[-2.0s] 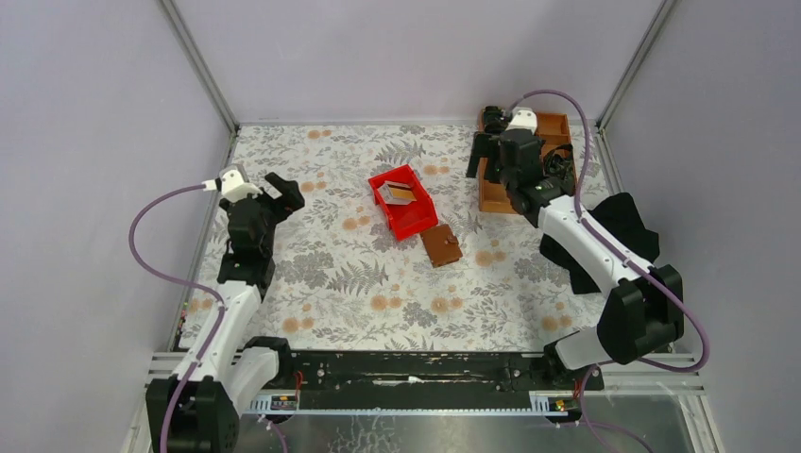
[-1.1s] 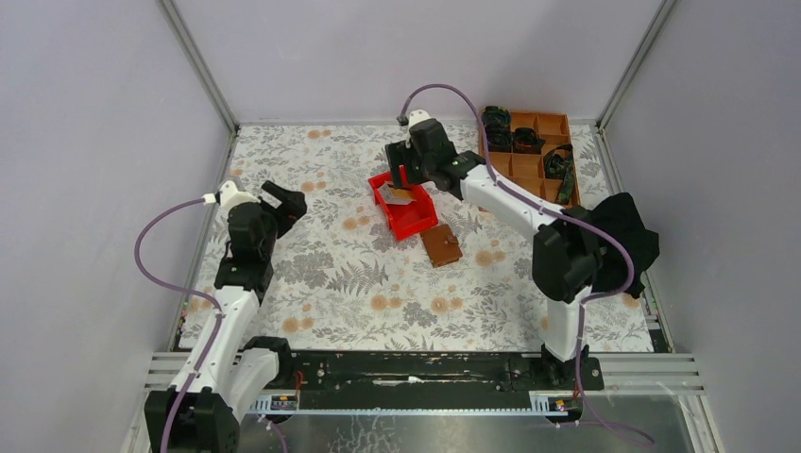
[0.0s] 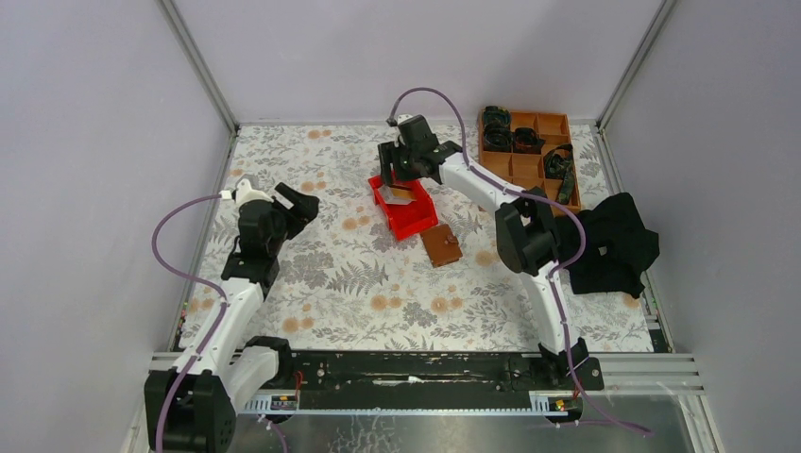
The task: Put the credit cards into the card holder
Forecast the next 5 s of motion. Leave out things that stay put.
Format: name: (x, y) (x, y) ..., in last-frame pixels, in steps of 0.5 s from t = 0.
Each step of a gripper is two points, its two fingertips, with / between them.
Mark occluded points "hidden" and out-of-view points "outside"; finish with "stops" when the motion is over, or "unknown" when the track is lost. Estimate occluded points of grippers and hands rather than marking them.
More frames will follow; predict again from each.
gold credit card: (400, 194) (400, 194) (398, 194) (397, 197) (396, 198) (396, 197) (399, 195) (402, 195) (408, 194) (416, 180) (416, 224)
robot's left gripper: (297, 213)/(317, 197) (300, 210)/(319, 194) (303, 209)/(322, 194) (312, 210)/(331, 195) (319, 210)/(339, 195) (322, 210)/(342, 195) (325, 209)/(346, 195) (325, 208)/(345, 193) (330, 209)/(350, 196) (345, 211)/(366, 206) (372, 227)/(387, 231)
robot's right gripper: (382, 180)/(401, 175) (382, 190)/(400, 186) (383, 191)/(395, 188) (381, 193)/(391, 191) (382, 194)/(391, 192) (384, 191)/(392, 190) (401, 186)/(405, 185) (408, 187)/(408, 187) (412, 184)/(412, 184) (415, 162)/(415, 162) (414, 213)/(414, 213)

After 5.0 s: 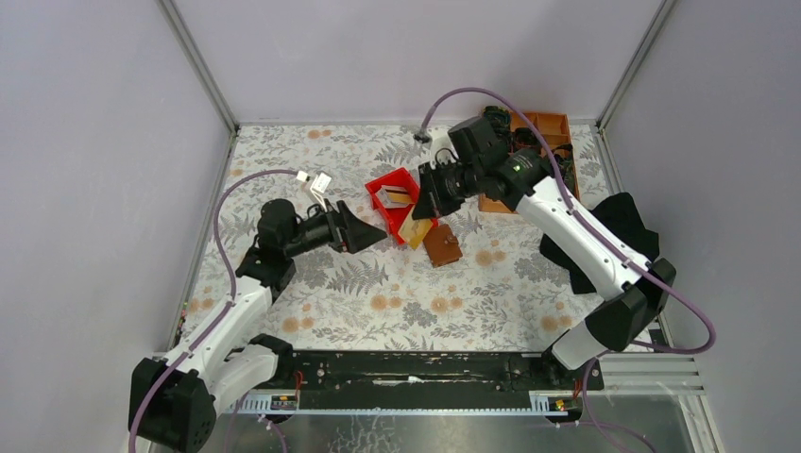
gold credit card: (416, 228) (403, 254) (396, 256) (392, 255) (394, 233) (396, 214) (394, 211) (394, 211) (400, 212) (403, 209) (410, 215)
robot's left gripper: (373, 228)/(387, 232) (383, 239)/(391, 246) (388, 249)/(392, 253) (391, 253)/(391, 253) (391, 230)/(391, 230) (400, 213)/(400, 213) (392, 210)/(392, 210) (394, 210)/(394, 210) (399, 210)/(399, 210) (402, 208)/(402, 208) (395, 221)/(399, 213)
robot's right gripper: (414, 216)/(414, 216) (402, 239)/(402, 239) (390, 238)/(390, 238) (390, 236)/(395, 235) (411, 228)/(421, 228) (411, 225)/(420, 226) (413, 217)/(421, 217) (409, 217)/(416, 218) (404, 215)/(410, 216) (408, 214)/(408, 214) (414, 217)/(414, 217)

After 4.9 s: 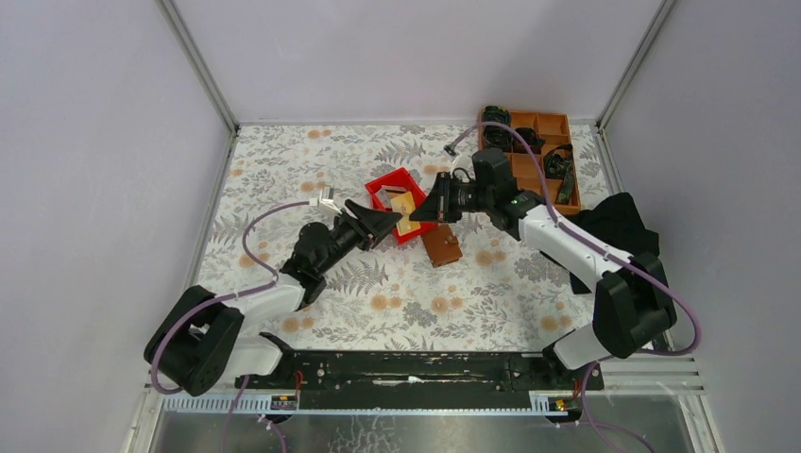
red plastic bin: (402, 205) (402, 205) (402, 205) (402, 205) (396, 194) stops
gold credit card: (405, 213) (439, 230) (445, 240) (449, 243) (452, 242) (455, 238) (460, 239) (462, 238) (459, 234) (455, 238) (453, 238)
stack of credit cards: (394, 196) (394, 196) (394, 196) (394, 196) (391, 187) stops
robot's left gripper: (396, 219)/(400, 212) (403, 242)/(406, 240) (421, 254)/(421, 254) (423, 246)/(423, 246) (408, 231)/(408, 231) (406, 224)/(406, 224) (408, 229)/(408, 229) (416, 238)/(416, 238) stops
robot's right gripper: (411, 217)/(411, 217) (444, 233)/(444, 233) (450, 242)/(450, 242) (451, 244)/(451, 244) (454, 243)/(454, 243) (458, 234)/(458, 234) (462, 236)/(462, 236) (466, 236)/(466, 236) (461, 237)/(461, 237) (457, 241)/(457, 241) (455, 241)/(455, 241)

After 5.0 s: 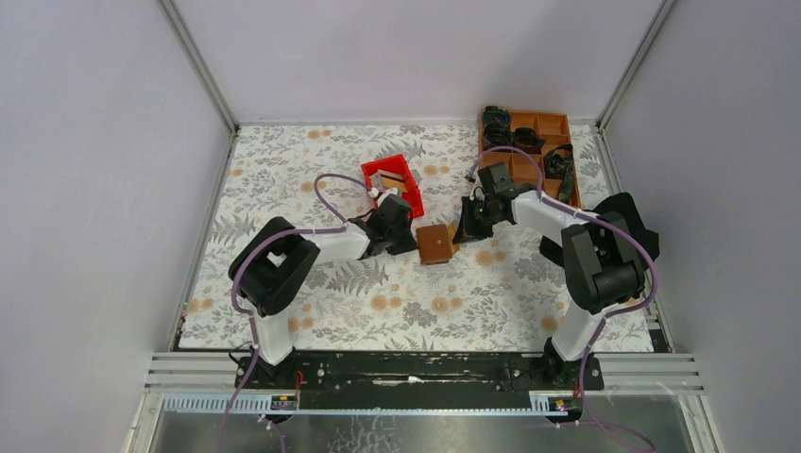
gold credit card: (453, 238) (452, 239) (449, 239) (447, 239) (444, 238) (441, 237) (437, 234) (420, 233) (416, 234) (412, 238) (407, 239)
brown leather card holder: (434, 244) (433, 244) (431, 243) (429, 243) (426, 244) (423, 243) (422, 243) (422, 244) (420, 244) (412, 246) (401, 251)
robot's left gripper: (415, 244)/(415, 244) (414, 245)/(414, 245) (414, 245)/(414, 245) (413, 245)/(413, 245) (406, 247)/(406, 247) (405, 249)/(405, 248) (406, 250)/(406, 250) (411, 252)/(411, 252) (412, 254)/(412, 254) (407, 259)/(408, 259) (379, 274)/(382, 273)
robot's right gripper: (455, 241)/(455, 241) (454, 243)/(454, 243) (450, 243)/(450, 243) (450, 243)/(450, 243) (448, 241)/(448, 241) (443, 241)/(443, 241) (438, 238)/(438, 238) (424, 236)/(424, 236) (419, 243)/(419, 243) (413, 246)/(413, 246) (406, 246)/(406, 246)

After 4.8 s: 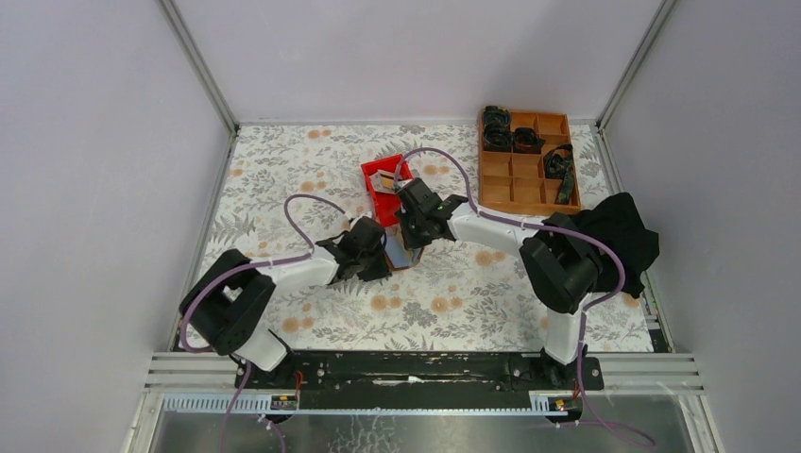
robot's left gripper: (388, 272)/(390, 272) (379, 266)/(383, 264) (388, 260)/(392, 258) stops

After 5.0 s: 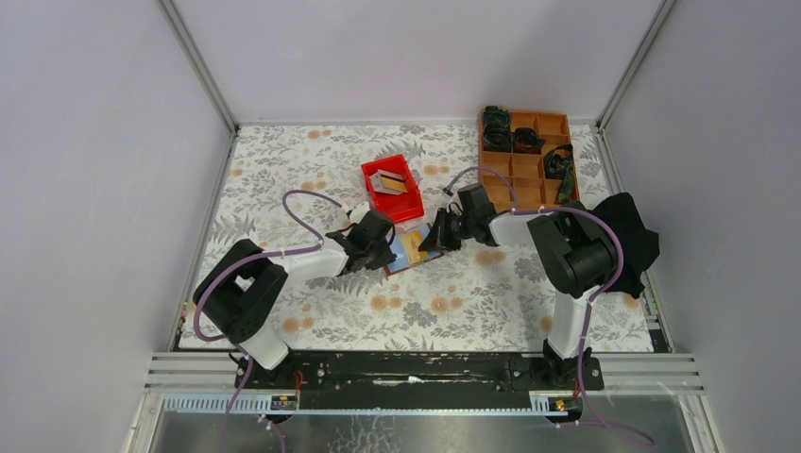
robot's left gripper: (387, 260)/(390, 259) (386, 260)/(390, 259) (386, 261)/(389, 259) (386, 261)/(390, 259) (386, 261)/(390, 260) (387, 262)/(390, 260) (387, 262)/(390, 260) (387, 262)/(390, 261) (388, 263)/(391, 261) (385, 268)/(388, 266) (378, 274)/(383, 272)

